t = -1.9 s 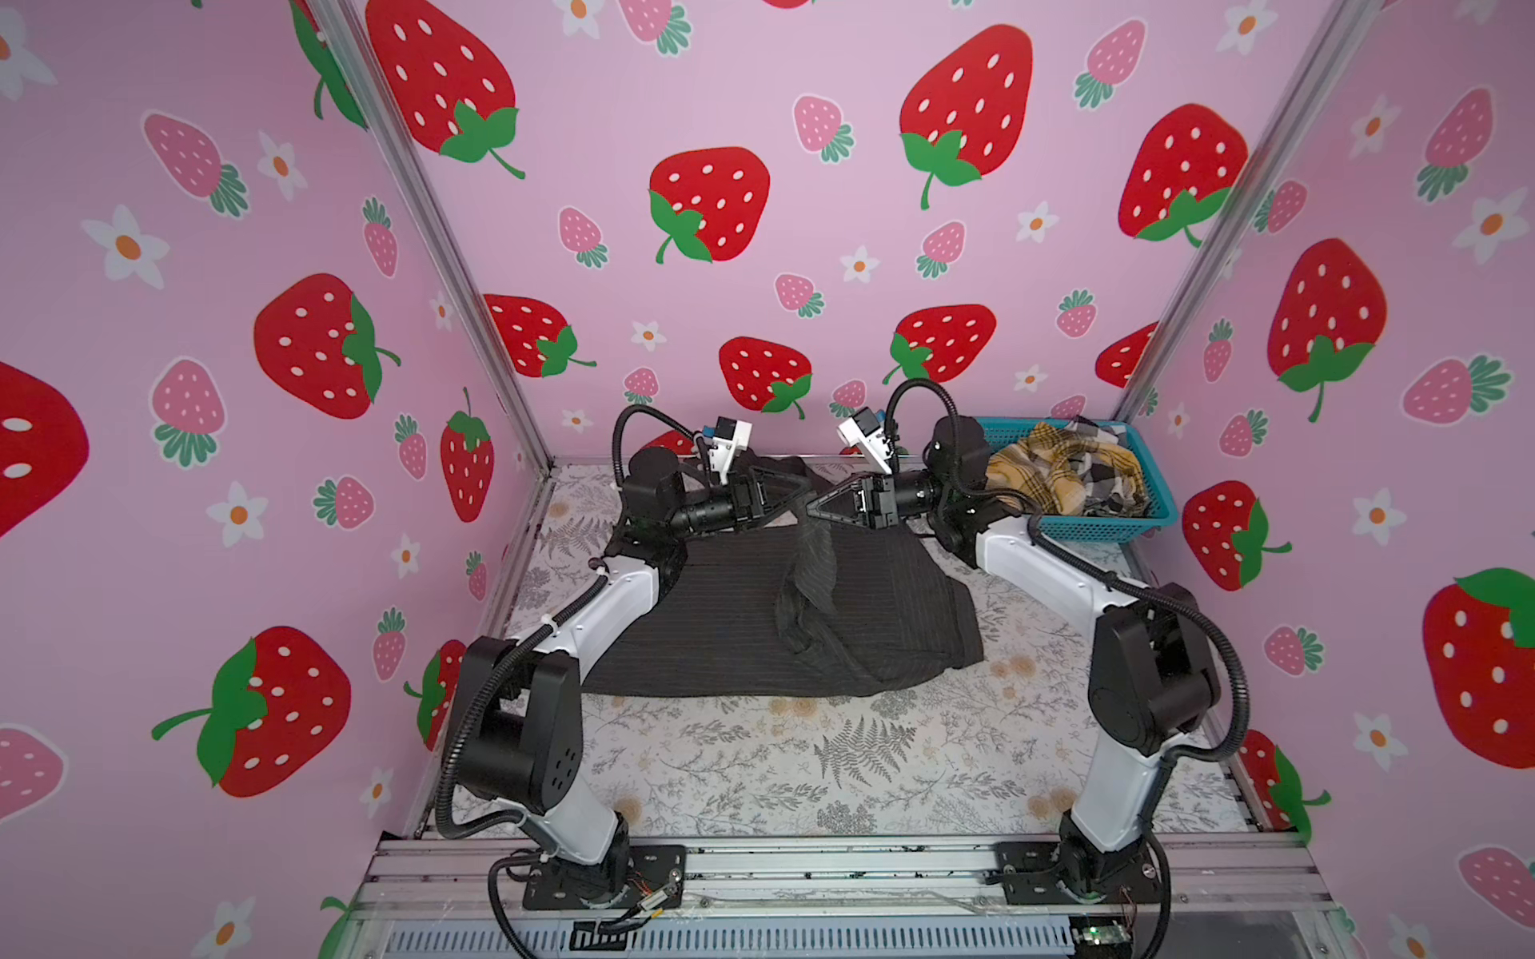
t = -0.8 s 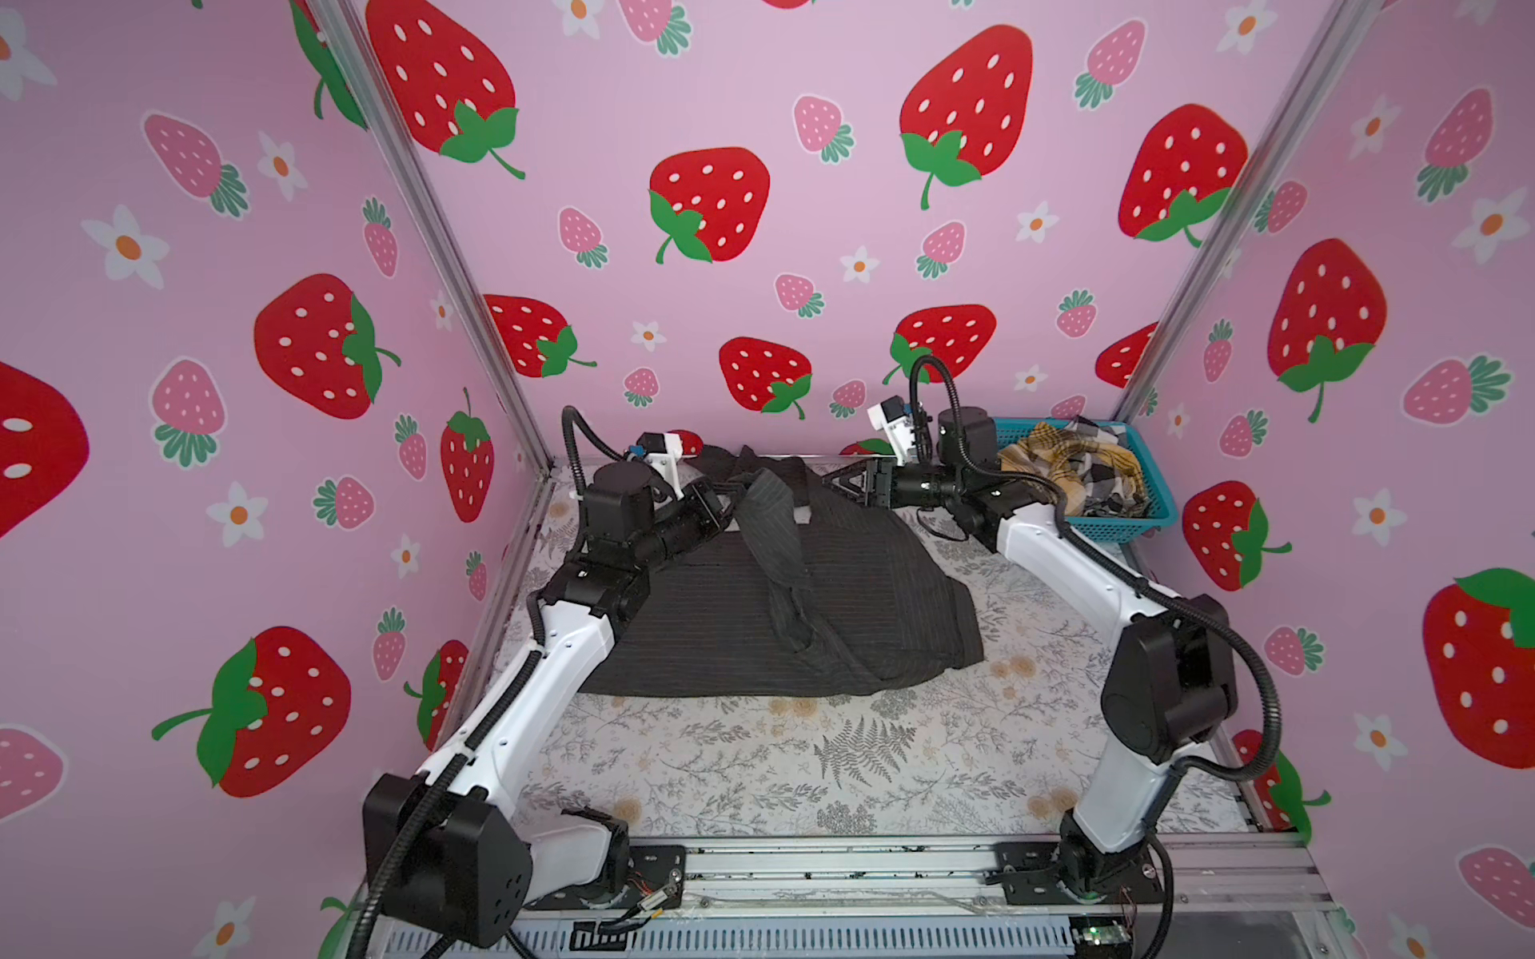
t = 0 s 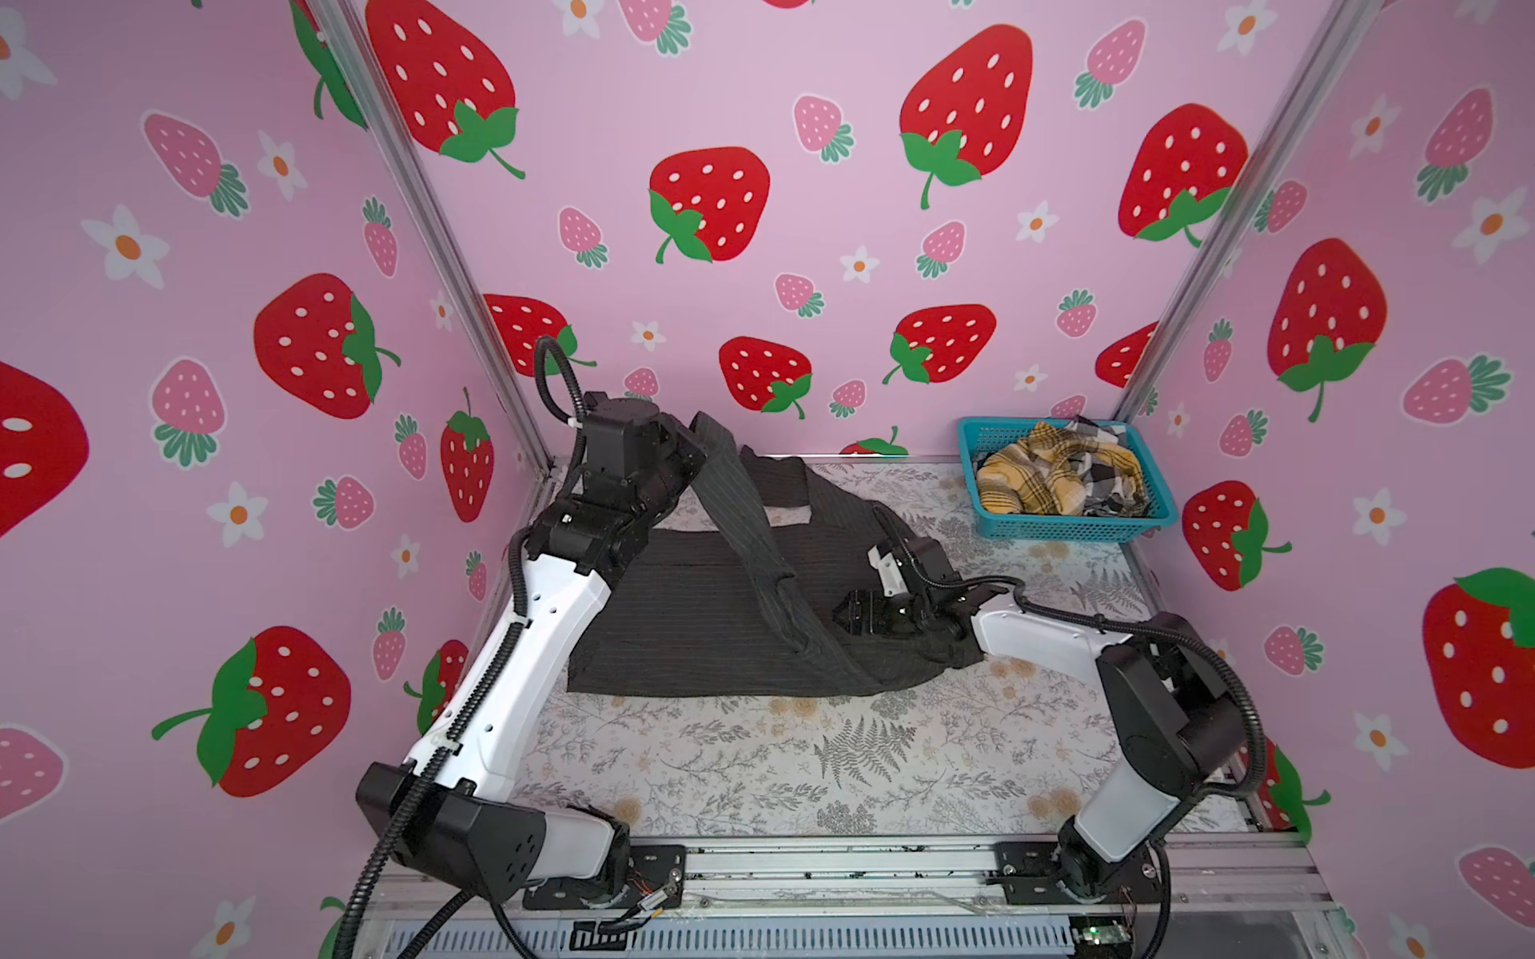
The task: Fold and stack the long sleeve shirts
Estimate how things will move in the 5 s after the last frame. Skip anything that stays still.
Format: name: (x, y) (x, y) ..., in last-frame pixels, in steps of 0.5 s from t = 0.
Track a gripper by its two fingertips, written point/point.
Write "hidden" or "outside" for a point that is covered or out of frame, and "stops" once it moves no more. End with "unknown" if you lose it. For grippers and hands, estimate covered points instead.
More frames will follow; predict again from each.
robot's left gripper: (694, 438)/(694, 438) (743, 410)/(743, 410) (795, 433)/(795, 433) (741, 371)/(741, 371) (762, 374)/(763, 374) (760, 340)/(761, 340) (743, 326)/(743, 325) (764, 361)/(764, 361) (815, 398)/(815, 398) (826, 409)/(826, 409) (767, 442)/(793, 414)
robot's right gripper: (832, 617)/(869, 621) (846, 594)/(887, 597) (835, 487)/(873, 468) (841, 602)/(875, 594) (875, 655)/(904, 661) (880, 616)/(919, 626) (849, 580)/(883, 578) (840, 496)/(872, 482) (859, 444)/(878, 416) (838, 441)/(841, 434) (827, 461)/(829, 460)

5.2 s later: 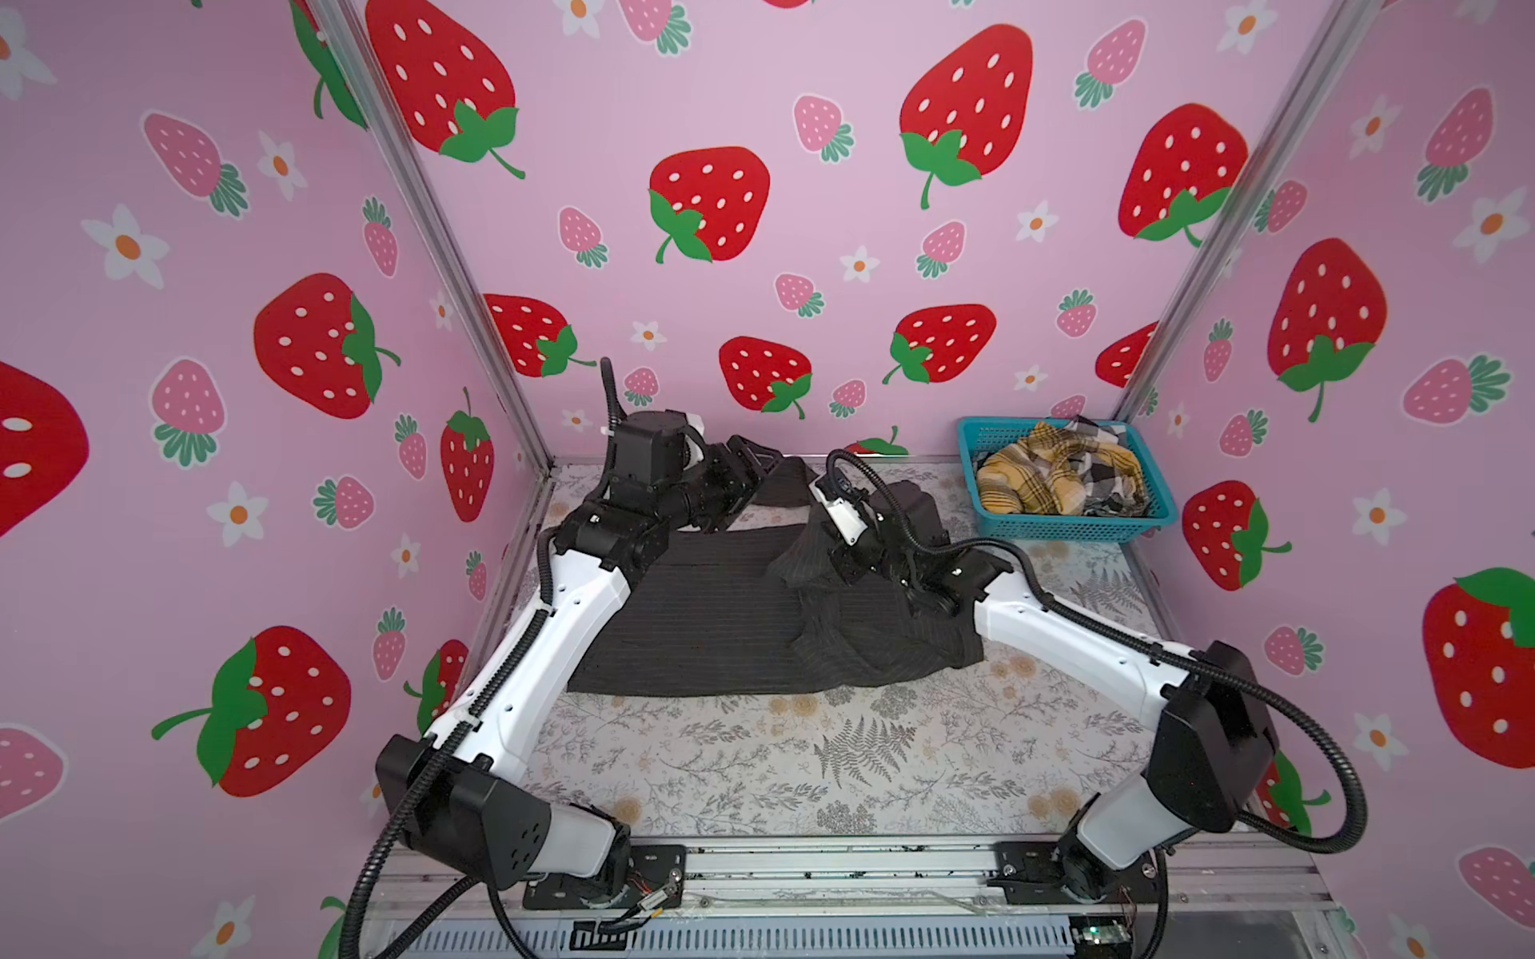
robot's left gripper: (754, 489)/(780, 456) (671, 650)/(688, 609) (685, 686)/(704, 643) (700, 711)/(715, 671) (696, 586)/(697, 585) (655, 524)/(655, 524) (679, 489)/(679, 489) (664, 528)/(664, 528) (656, 563)/(656, 563) (646, 580)/(646, 580) (588, 549)/(589, 548)
robot's right gripper: (826, 521)/(828, 519) (741, 628)/(753, 613) (772, 610)/(811, 586) (840, 614)/(874, 611) (843, 593)/(887, 601) (837, 585)/(861, 615) (835, 603)/(853, 641) (855, 601)/(865, 643) (865, 627)/(866, 632) (875, 593)/(875, 593) (892, 627)/(893, 628)

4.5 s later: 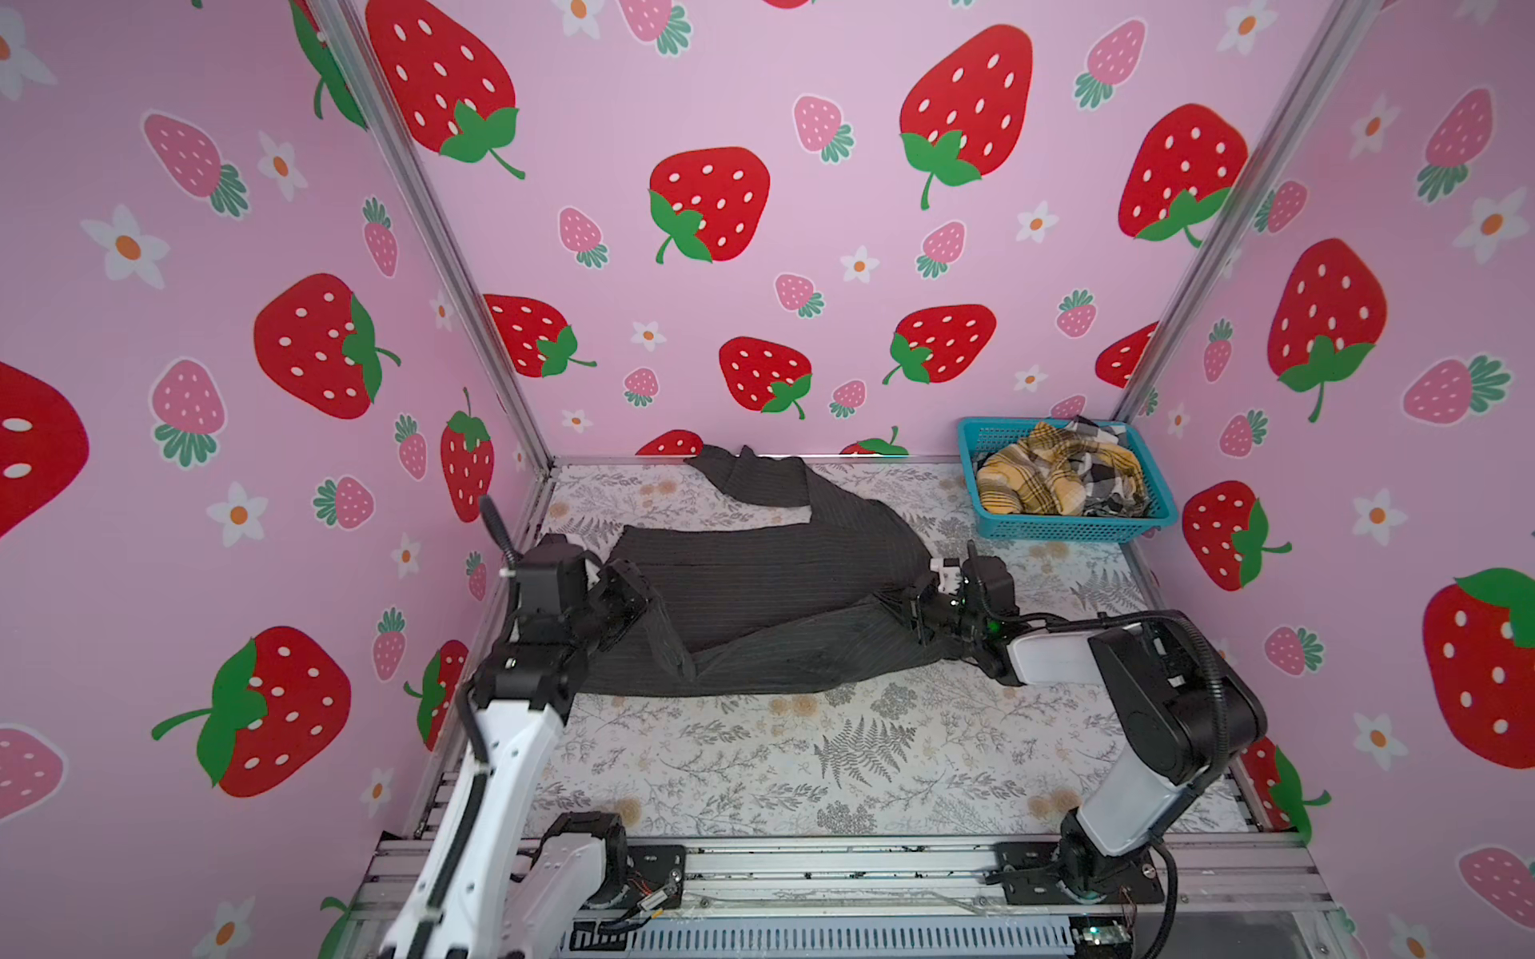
robot's left gripper: (646, 580)/(646, 580) (588, 549)/(589, 548) (591, 646)/(591, 645) (576, 636)/(576, 635) (573, 664)/(573, 664) (577, 679)/(577, 679) (541, 647)/(557, 615) (622, 648)/(622, 648) (584, 710)/(584, 709) (585, 558)/(611, 531) (611, 553)/(639, 535)
robot's right gripper: (875, 593)/(875, 593) (892, 627)/(893, 627) (888, 646)/(888, 647) (889, 633)/(889, 633) (894, 667)/(895, 667) (888, 660)/(896, 668) (916, 613)/(940, 624) (910, 629)/(928, 636) (922, 652)/(942, 660) (887, 511)/(934, 514) (885, 532)/(927, 530)

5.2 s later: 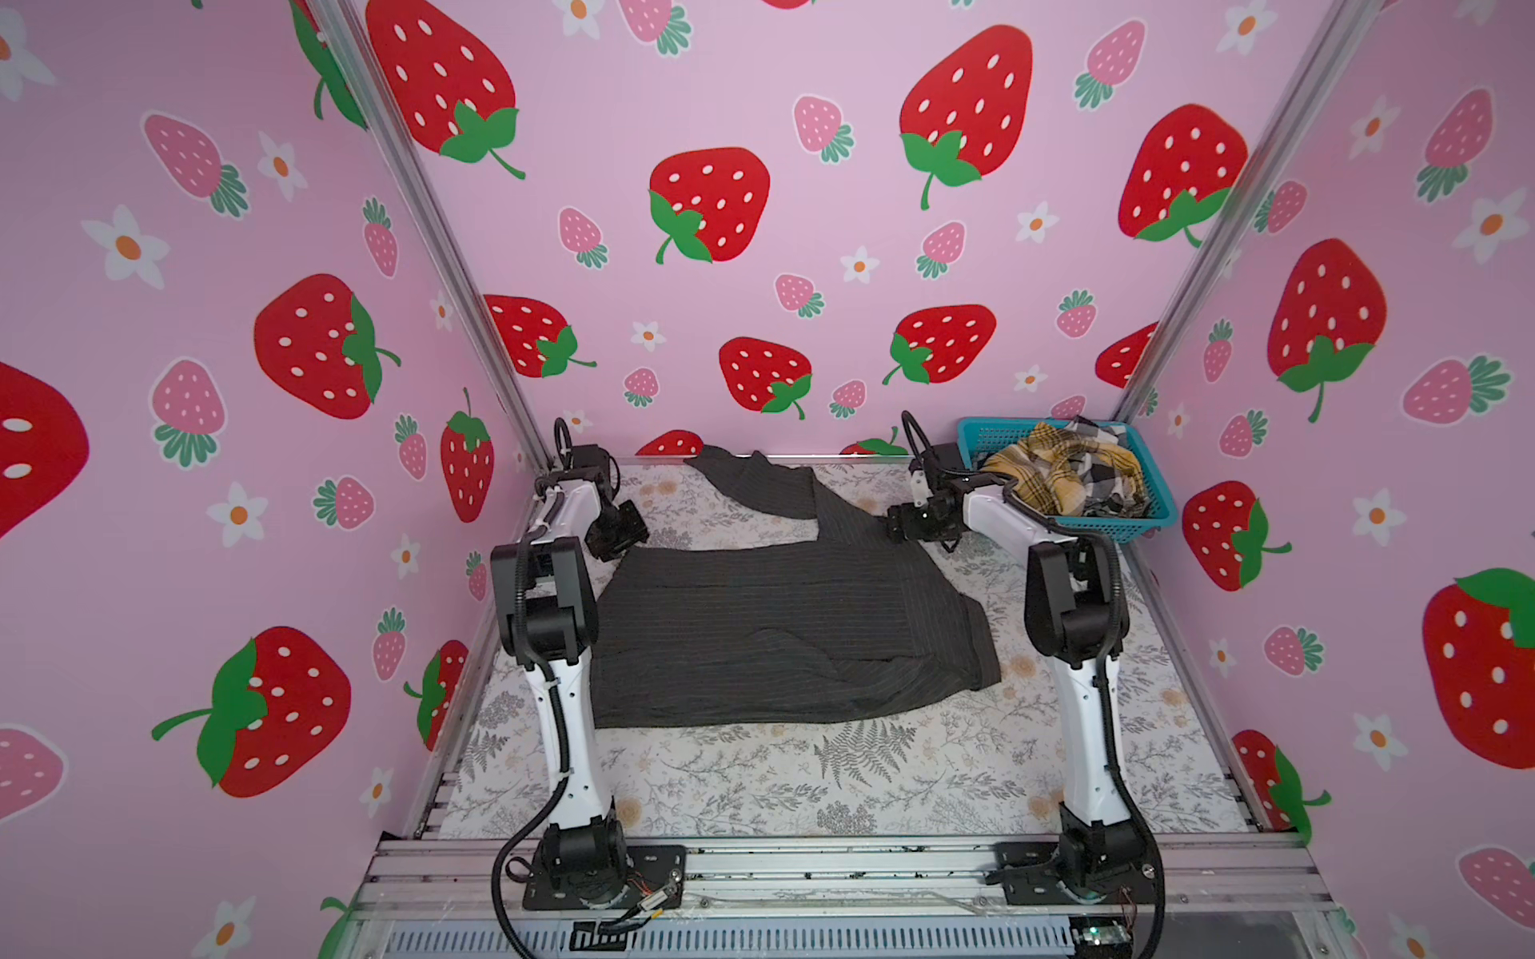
robot's left gripper: (625, 552)/(647, 539) (639, 544)/(640, 543) (633, 541)/(634, 541) (617, 575)/(617, 575) (611, 599)/(612, 599) (605, 635)/(607, 633) (580, 608)/(588, 598) (643, 615)/(643, 614) (643, 607)/(643, 606) (628, 607)/(645, 587) (685, 565)/(710, 546)
robot's right gripper: (887, 533)/(926, 531) (894, 529)/(911, 528) (902, 523)/(903, 523) (916, 552)/(917, 552) (923, 595)/(924, 595) (927, 618)/(931, 619) (889, 538)/(932, 537) (849, 522)/(885, 519) (826, 526)/(835, 524) (788, 559)/(790, 558) (753, 625)/(796, 597)

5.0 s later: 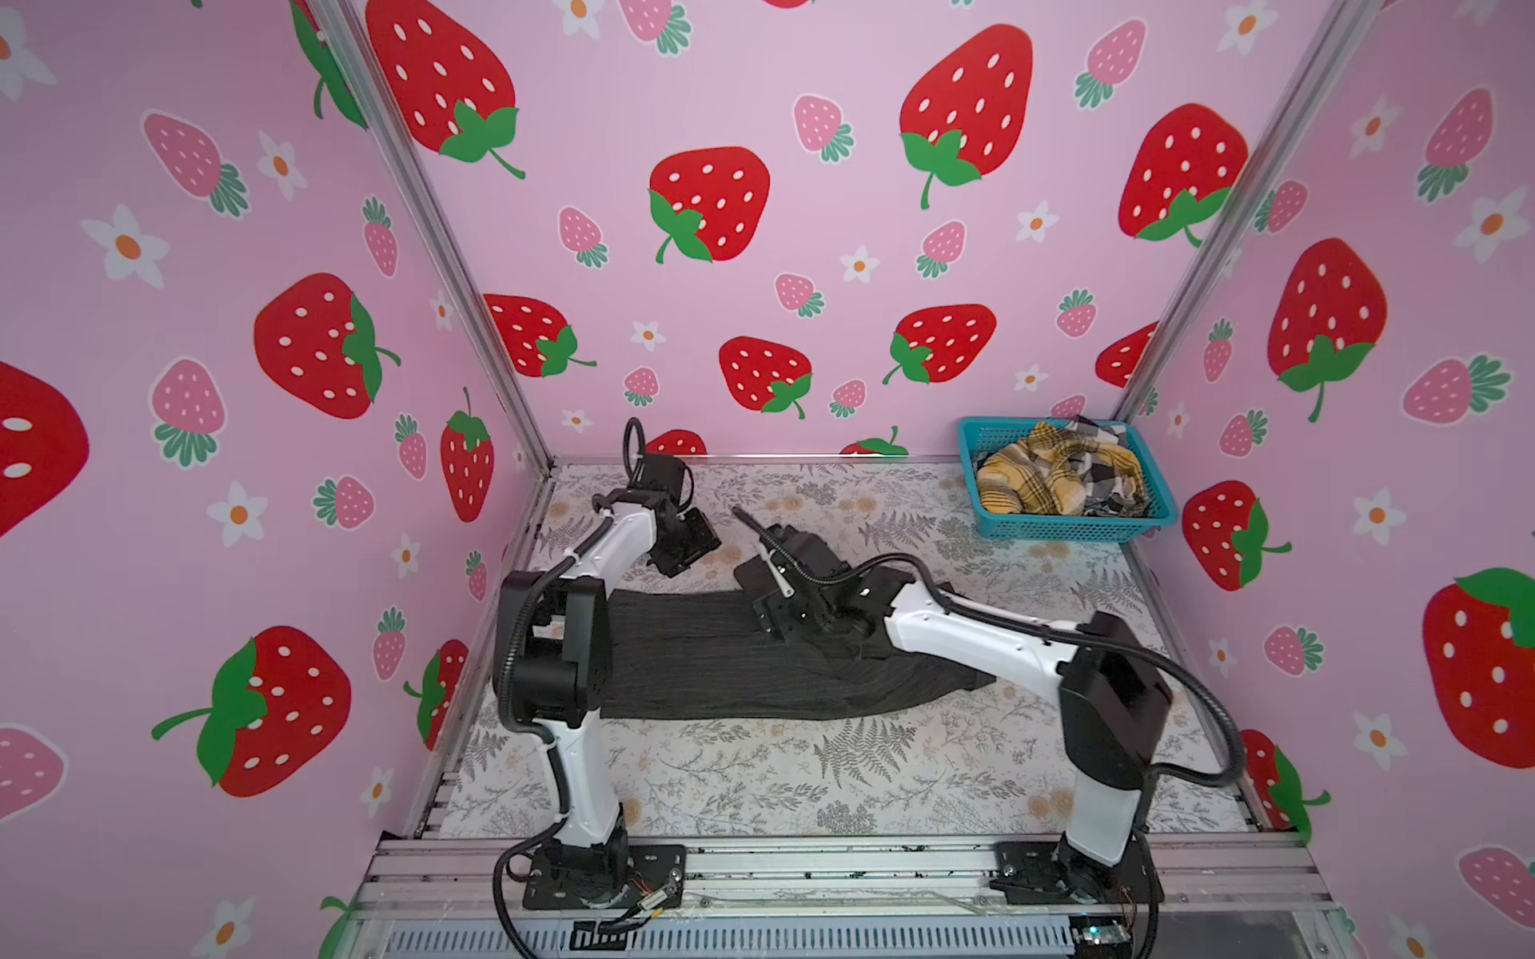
robot's left gripper: (692, 562)/(718, 545) (809, 523)/(846, 526) (804, 546)/(819, 550) (811, 538)/(811, 538) (835, 485)/(835, 485) (826, 497)/(826, 497) (831, 498)/(831, 498) (827, 488)/(827, 488) (723, 480)/(744, 458) (773, 586)/(791, 551) (773, 607)/(785, 567)
robot's right gripper: (759, 612)/(803, 586) (895, 582)/(940, 587) (925, 587)/(965, 596) (933, 578)/(969, 588) (893, 522)/(929, 516) (870, 529)/(888, 507) (860, 520)/(865, 497) (853, 500)/(853, 500) (879, 431)/(881, 431) (811, 586)/(813, 585) (788, 611)/(790, 609)

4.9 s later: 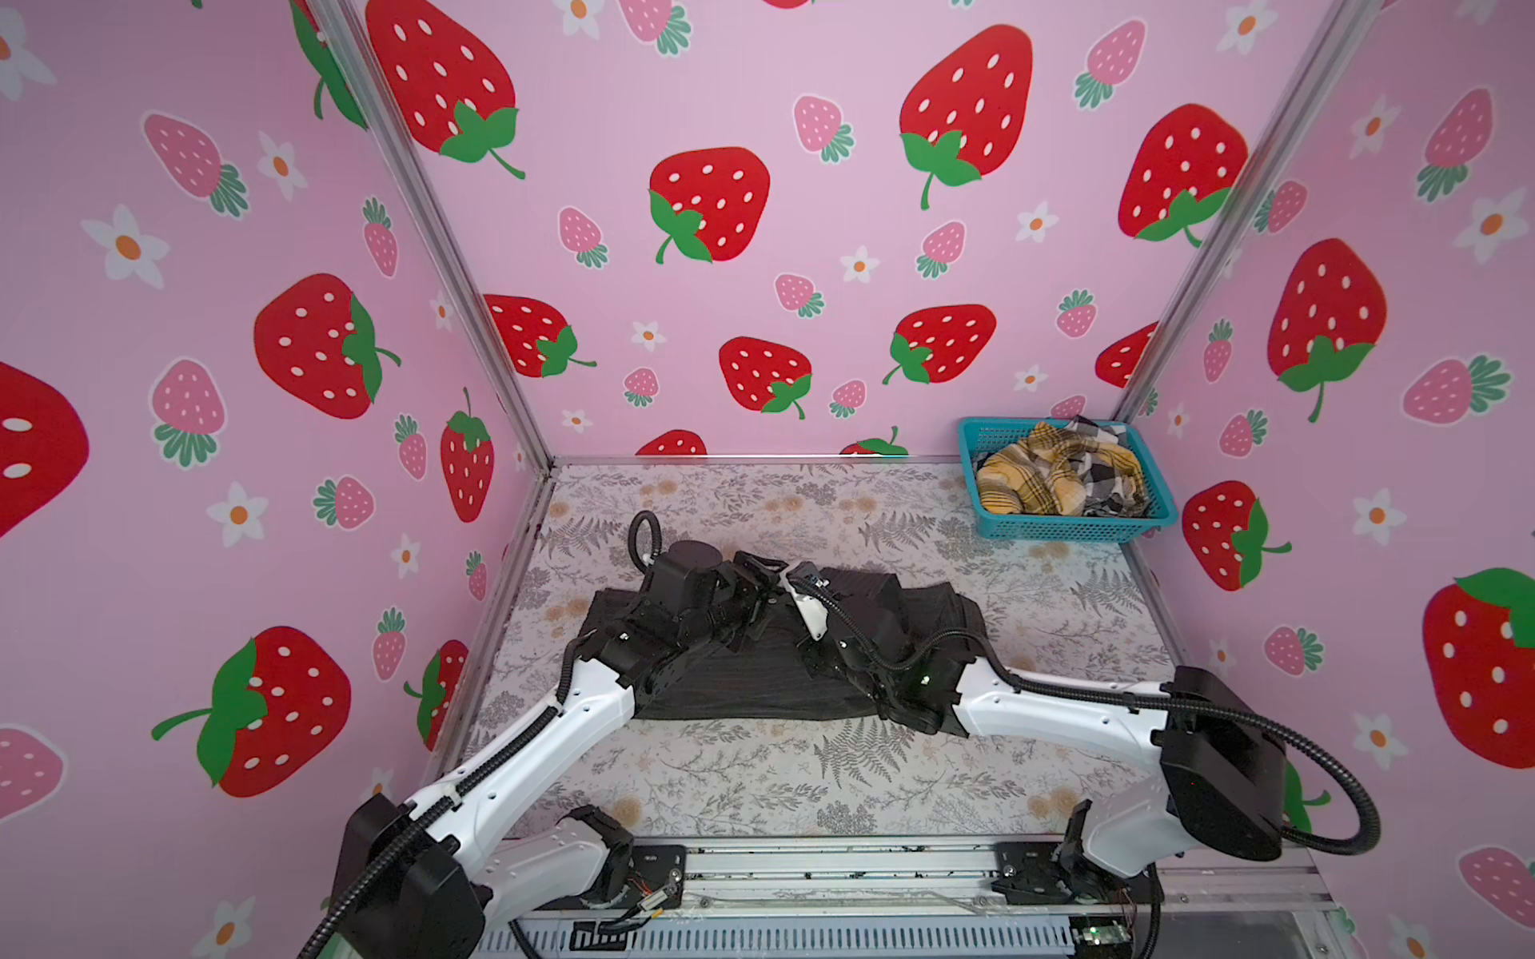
robot's left gripper: (773, 608)/(786, 565) (770, 583)/(770, 582) (749, 444)/(749, 444) (759, 507)/(759, 506) (753, 508)/(754, 508) (755, 510)/(755, 509) (735, 493)/(735, 493) (732, 483)/(732, 483) (725, 480)/(725, 479) (668, 437)/(668, 436) (648, 561)/(648, 560)
robot's right gripper: (790, 606)/(791, 605) (787, 611)/(819, 592) (909, 562)/(944, 589) (908, 590)/(924, 628) (915, 613)/(932, 654) (917, 615)/(931, 641) (919, 616)/(936, 644) (922, 614)/(937, 640) (917, 624)/(920, 629) (924, 601)/(925, 602) (921, 622)/(921, 623)

